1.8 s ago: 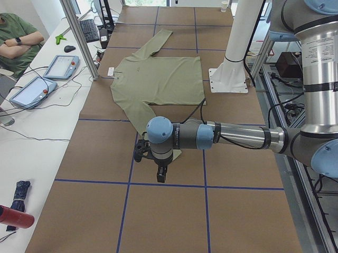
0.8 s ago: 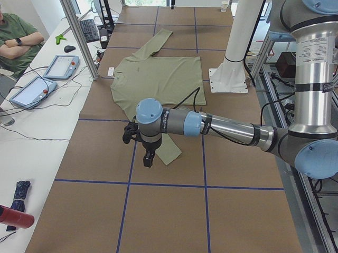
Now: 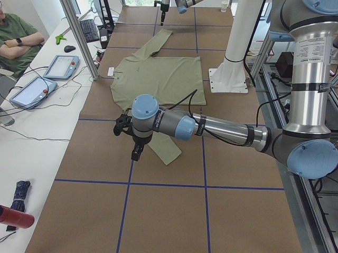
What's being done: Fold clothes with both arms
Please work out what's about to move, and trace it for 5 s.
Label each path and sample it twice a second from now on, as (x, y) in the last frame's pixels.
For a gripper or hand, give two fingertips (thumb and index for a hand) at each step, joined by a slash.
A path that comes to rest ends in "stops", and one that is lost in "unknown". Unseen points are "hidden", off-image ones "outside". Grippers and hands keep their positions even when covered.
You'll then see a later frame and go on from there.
black computer mouse: (70, 49) (70, 49) (70, 49) (70, 49) (70, 49) (70, 49) (66, 49) (62, 49) stops
hand on the left: (6, 41)/(4, 44) (6, 41)/(4, 44) (8, 40)/(6, 43) (13, 37)/(10, 41) (18, 35)/(17, 40) (25, 33)/(27, 39) (24, 24)/(24, 25) (22, 15)/(20, 12) (21, 8)/(18, 2) (20, 9)/(17, 2) (20, 11)/(17, 4)
hand on the right: outside outside outside outside (52, 36)/(57, 38) (67, 45)/(74, 47) (64, 45)/(70, 47) (61, 46)/(67, 48) stops
robot's right gripper: (162, 26)/(162, 23) (162, 30)/(163, 27) (163, 30)/(163, 27) (163, 31)/(163, 28) (163, 31)/(163, 28) (162, 30)/(162, 30) (159, 26)/(159, 26) (149, 23)/(149, 23) (136, 43)/(136, 42) (136, 66)/(136, 66) (139, 76)/(139, 76)

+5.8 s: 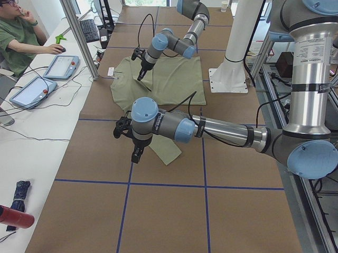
robot's left gripper: (135, 158)/(143, 142) (121, 152)/(130, 136) (140, 142)/(150, 128) (163, 143)/(171, 131) (173, 150)/(180, 139) (175, 155)/(181, 146) (177, 155)/(182, 147) (178, 154)/(181, 150) (179, 150)/(179, 150) (160, 129)/(160, 129) (133, 89)/(134, 88)
robot's right gripper: (137, 81)/(139, 77) (126, 68)/(131, 60) (122, 41)/(125, 34) (131, 25)/(131, 20) (134, 23)/(133, 18) (134, 23)/(133, 18) (134, 23)/(133, 18) (134, 23)/(133, 18) (134, 23)/(133, 18) (136, 19)/(135, 14) (138, 15)/(137, 10)

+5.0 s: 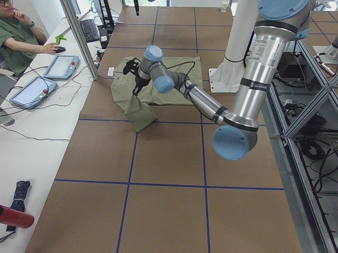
hand on the left: (14, 16)/(12, 8) (11, 17)/(7, 11) (8, 18)/(3, 14) (7, 19)/(2, 16) (7, 19)/(3, 18) (8, 19)/(3, 18) stops
hand on the right: (55, 45)/(60, 45) (39, 59)/(42, 61) (23, 72)/(24, 76) (16, 79)/(16, 84) stops
robot's left gripper: (135, 92)/(135, 92) (128, 57)/(128, 57) (143, 51)/(143, 51) (152, 55)/(153, 54) (156, 55)/(158, 52) (145, 66)/(151, 57) (126, 84)/(135, 76) (118, 101)/(129, 91) stops
robot's right gripper: (138, 15)/(137, 10) (138, 14)/(137, 9) (138, 14)/(137, 8) (138, 13)/(137, 8) (138, 15)/(137, 10) (138, 23)/(137, 18) (138, 43)/(138, 37) (144, 64)/(144, 56) (147, 72)/(147, 65) (146, 74)/(146, 68) (147, 76)/(147, 70)

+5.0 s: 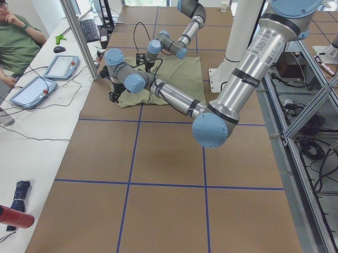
robot's left gripper: (118, 102)/(129, 93) (118, 102)/(129, 93) (118, 102)/(129, 92) (118, 101)/(129, 91) (118, 101)/(129, 91) (118, 100)/(129, 90) (118, 99)/(129, 90) (126, 98)/(135, 87) (155, 94)/(159, 82) (179, 96)/(179, 83) (199, 99)/(196, 88)
robot's right gripper: (147, 76)/(146, 70) (147, 75)/(147, 71) (147, 75)/(147, 72) (147, 73)/(147, 72) (145, 63)/(145, 63) (141, 55)/(140, 55) (139, 55)/(139, 55) (143, 60)/(143, 54) (159, 55)/(160, 49) (177, 51)/(180, 48) (183, 50)/(186, 48)

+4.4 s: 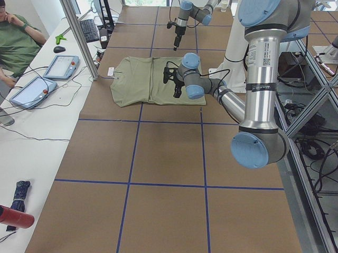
hand on the right: (16, 80)/(15, 85) (15, 79)/(15, 83) (14, 77)/(14, 82) (17, 76)/(16, 81) (20, 75)/(18, 80) stops
robot's left gripper: (175, 96)/(176, 83) (196, 98)/(193, 86) (205, 103)/(202, 94) (205, 105)/(202, 97) (205, 105)/(203, 97) (205, 105)/(203, 98) (204, 104)/(203, 99) (203, 101)/(203, 100) (202, 93)/(202, 93) (199, 88)/(199, 88) (199, 85)/(199, 84)
robot's right gripper: (175, 51)/(177, 47) (183, 50)/(186, 48) (183, 50)/(187, 48) (184, 50)/(187, 48) (184, 50)/(187, 48) (183, 50)/(187, 48) (183, 50)/(187, 48) (184, 50)/(187, 48) (185, 49)/(189, 46) (190, 52)/(194, 50) (193, 56)/(197, 54)

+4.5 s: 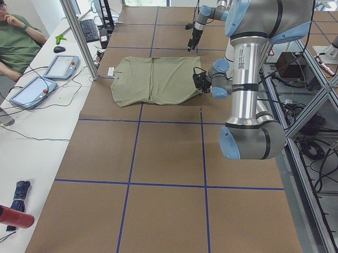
robot's left gripper: (199, 88)/(199, 87) (199, 84)/(199, 84) (199, 84)/(199, 84) (199, 84)/(199, 84) (199, 84)/(199, 84) (211, 73)/(211, 73) (216, 61)/(215, 61) (183, 72)/(183, 71) (153, 80)/(153, 80) (140, 92)/(140, 92) (134, 102)/(134, 101)
robot's right gripper: (190, 52)/(194, 51) (194, 56)/(197, 54) (197, 58)/(200, 56) (199, 59)/(201, 57) (199, 57)/(199, 57) (206, 42)/(206, 42) (204, 33)/(204, 33) (183, 38)/(183, 38) (159, 40)/(159, 40) (144, 50)/(144, 50) (141, 54)/(141, 54)

